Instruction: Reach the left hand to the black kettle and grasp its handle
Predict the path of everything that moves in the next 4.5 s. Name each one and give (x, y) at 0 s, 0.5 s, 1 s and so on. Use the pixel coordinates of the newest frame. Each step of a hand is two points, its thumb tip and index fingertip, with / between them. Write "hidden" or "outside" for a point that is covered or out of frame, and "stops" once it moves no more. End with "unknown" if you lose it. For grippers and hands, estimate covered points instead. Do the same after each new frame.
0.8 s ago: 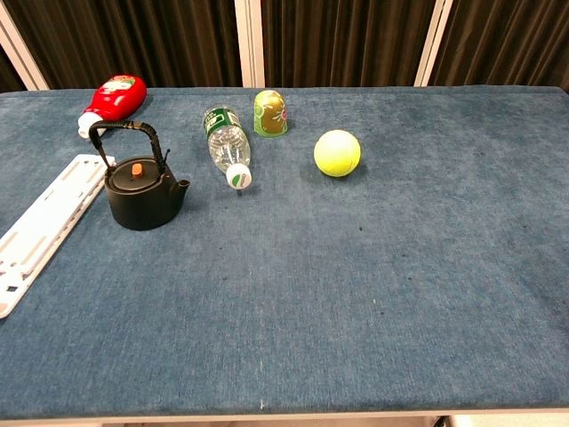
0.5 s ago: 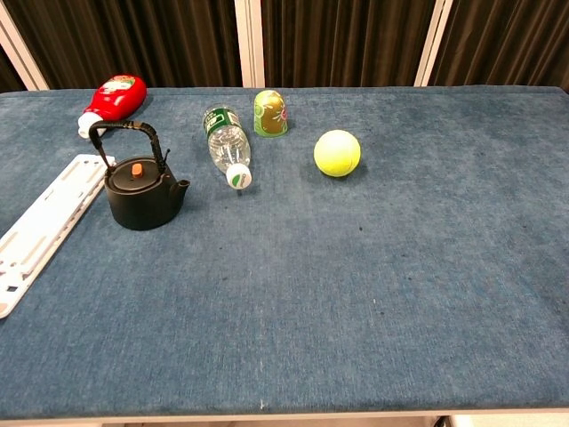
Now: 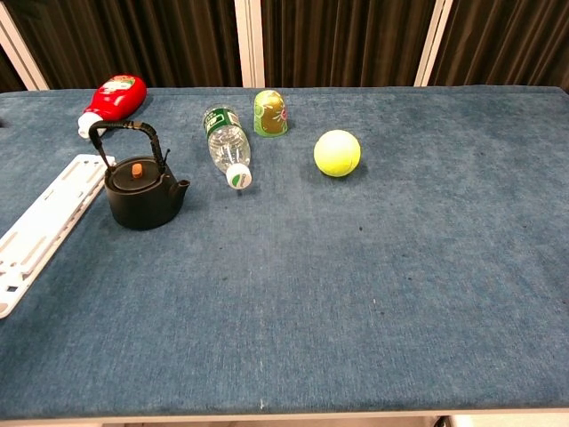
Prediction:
black kettle: (142, 183) (142, 183) (142, 183) (140, 185) (139, 187) (116, 180) (88, 158) (67, 150) (60, 152) (58, 152)
left robot hand: outside (134, 180)/(170, 118) (141, 180)/(156, 133) (147, 190)/(142, 146) (170, 181)/(134, 153) (166, 106)/(109, 133) (139, 81)/(77, 107) (113, 81)/(57, 99) (101, 102)/(55, 100) (97, 108)/(55, 101)

